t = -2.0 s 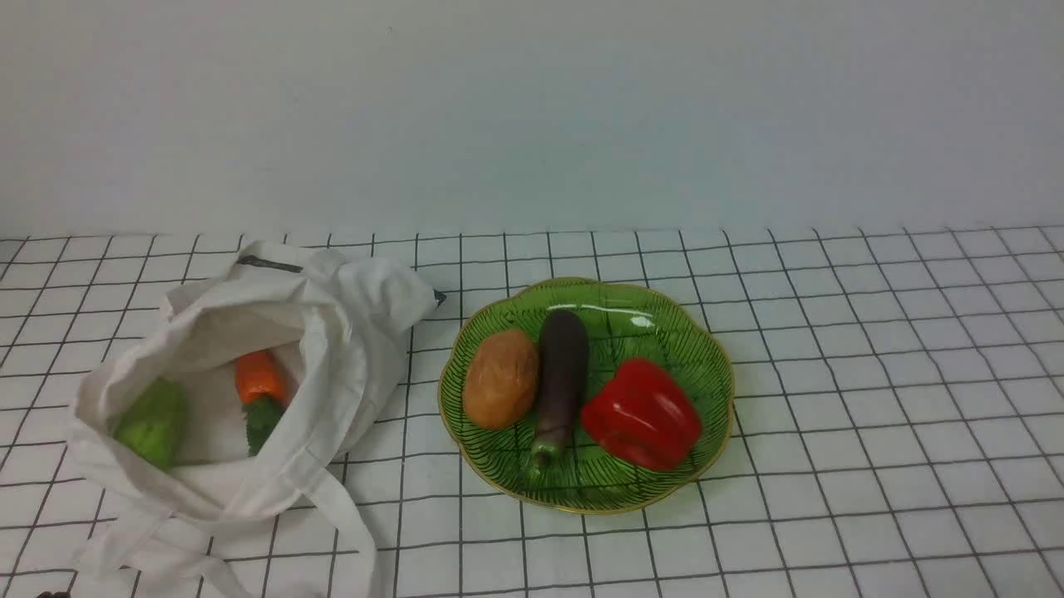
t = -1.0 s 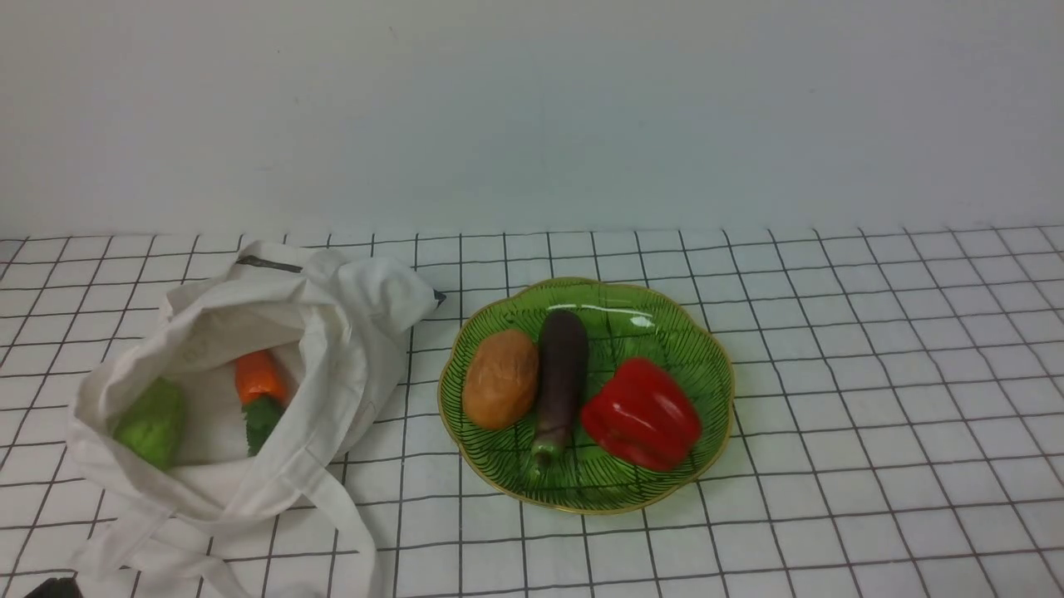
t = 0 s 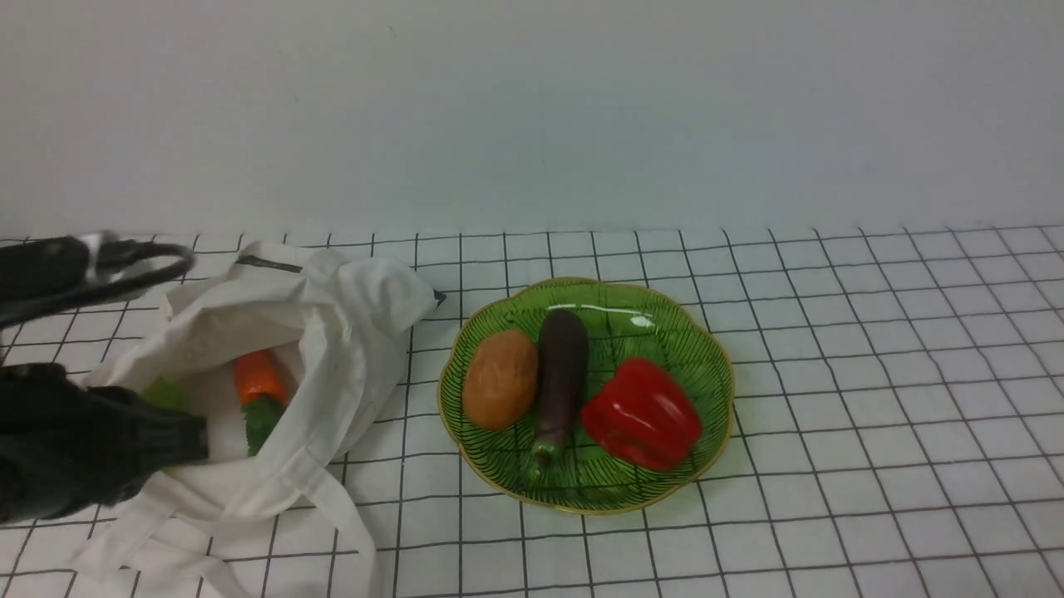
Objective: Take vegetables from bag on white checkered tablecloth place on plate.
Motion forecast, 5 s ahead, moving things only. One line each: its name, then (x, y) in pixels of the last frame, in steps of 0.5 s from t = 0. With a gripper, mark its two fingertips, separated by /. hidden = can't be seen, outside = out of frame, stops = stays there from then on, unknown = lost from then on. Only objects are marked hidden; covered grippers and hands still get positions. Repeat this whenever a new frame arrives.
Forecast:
orange carrot with green leaves: (259, 389) (259, 389) (260, 389) (259, 394) (241, 412) (222, 446) (210, 473) (208, 467) (200, 467) (193, 467) (170, 405)
robot's left gripper: (183, 426)/(183, 426) (251, 396)/(252, 396) (249, 411)/(297, 404) (252, 428)/(293, 424) (239, 426)/(239, 426) (174, 418)/(174, 418) (158, 356)/(158, 356) (150, 386)/(184, 383) (184, 449)/(254, 434) (189, 465)/(229, 457) (175, 380)/(216, 371)

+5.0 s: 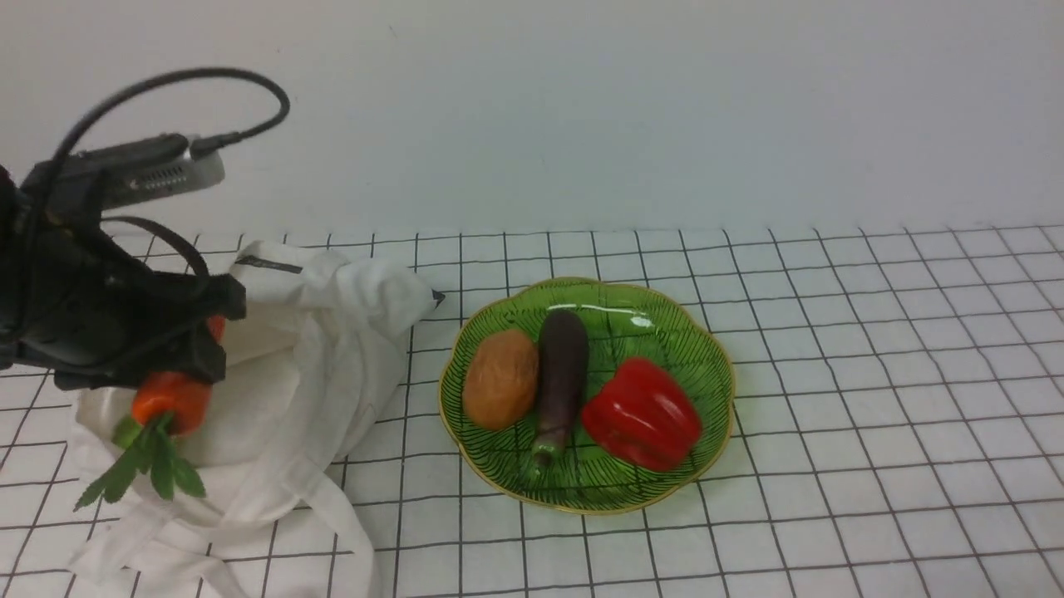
orange carrot with green leaves: (170, 405) (520, 342) (600, 344) (581, 359) (574, 365) stops
robot's left gripper: (175, 380)/(216, 371) (520, 325)/(552, 331) (604, 337)/(634, 338) (580, 339)/(638, 343) (430, 226)/(435, 227) (2, 72)/(2, 72) outside outside (13, 542)/(13, 542) outside outside

